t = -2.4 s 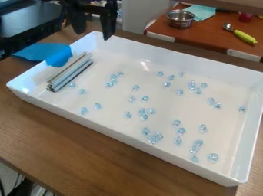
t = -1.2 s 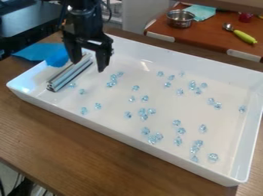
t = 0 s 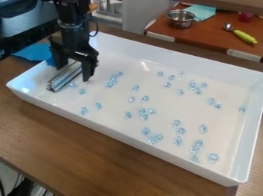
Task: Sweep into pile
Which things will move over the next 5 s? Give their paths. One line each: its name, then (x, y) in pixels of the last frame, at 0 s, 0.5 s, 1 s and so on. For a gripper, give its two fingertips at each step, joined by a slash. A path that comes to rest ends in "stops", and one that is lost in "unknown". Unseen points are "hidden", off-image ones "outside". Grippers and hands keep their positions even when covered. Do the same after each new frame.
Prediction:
silver aluminium bar: (70, 72) (77, 74) (89, 77) (107, 82) (131, 87) (175, 96) (217, 104) (193, 93) (135, 73) (82, 60) (65, 75)
blue crystal beads: (162, 108) (162, 108) (163, 108) (164, 109) (169, 110) (181, 115) (196, 119) (203, 120) stops
black robot gripper: (61, 70)/(86, 81) (70, 73)/(87, 81) (83, 77)/(96, 83) (101, 81)/(114, 88) (125, 86)/(139, 93) (167, 96)/(182, 103) (205, 106)/(223, 113) (183, 96)/(200, 103) (127, 75)/(141, 82) (75, 61)/(86, 67) (58, 74)/(67, 81)

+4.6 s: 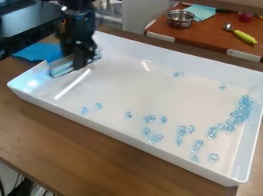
silver aluminium bar: (76, 63) (67, 78) (80, 91) (100, 98) (119, 106) (142, 114) (171, 123) (195, 128) (215, 133) (209, 124) (165, 74)
blue crystal beads: (203, 120) (203, 120) (204, 121) (205, 121) (206, 122) (208, 123) (215, 126) (224, 129) (234, 131) (234, 131) (231, 128)
black robot gripper: (69, 63)/(78, 70) (59, 77)/(69, 85) (73, 91)/(83, 99) (92, 99)/(104, 107) (111, 107)/(124, 115) (133, 115)/(147, 124) (160, 126)/(178, 134) (183, 136)/(204, 141) (203, 145)/(226, 147) (197, 135)/(221, 136) (155, 84)/(177, 85)

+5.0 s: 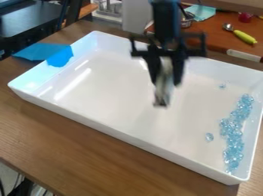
silver aluminium bar: (165, 74) (125, 61) (125, 67) (143, 74) (165, 79) (183, 86) (209, 96) (210, 97) (210, 98) (202, 105) (196, 112)
blue crystal beads: (231, 128) (231, 128) (231, 128) (231, 128) (232, 129) (233, 129) (235, 130) (232, 130) (230, 131) (215, 141) (201, 149)
white plastic tray: (150, 102) (150, 102) (150, 102) (150, 102) (150, 102) (150, 102) (150, 102) (148, 103) (145, 103) (133, 109) (124, 114)
blue tape strip: (46, 54) (46, 54) (46, 54) (46, 54) (46, 54) (46, 54) (46, 54) (46, 54) (45, 54) (42, 54) (40, 53)
black robot gripper: (155, 84)/(177, 85) (116, 64)/(131, 69) (118, 69)/(131, 75) (136, 75)/(148, 82) (156, 81)/(168, 87) (174, 87)/(187, 95) (200, 96)/(214, 104) (202, 97)/(214, 106) (204, 98)/(215, 107) (196, 105)/(204, 115) (187, 112)/(195, 122)

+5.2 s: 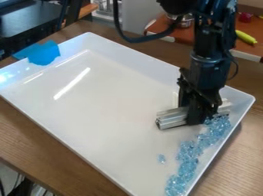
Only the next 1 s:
silver aluminium bar: (194, 115) (194, 113) (182, 104)
black robot gripper: (184, 115)/(192, 125) (182, 114)/(196, 122) (171, 103)/(185, 110)

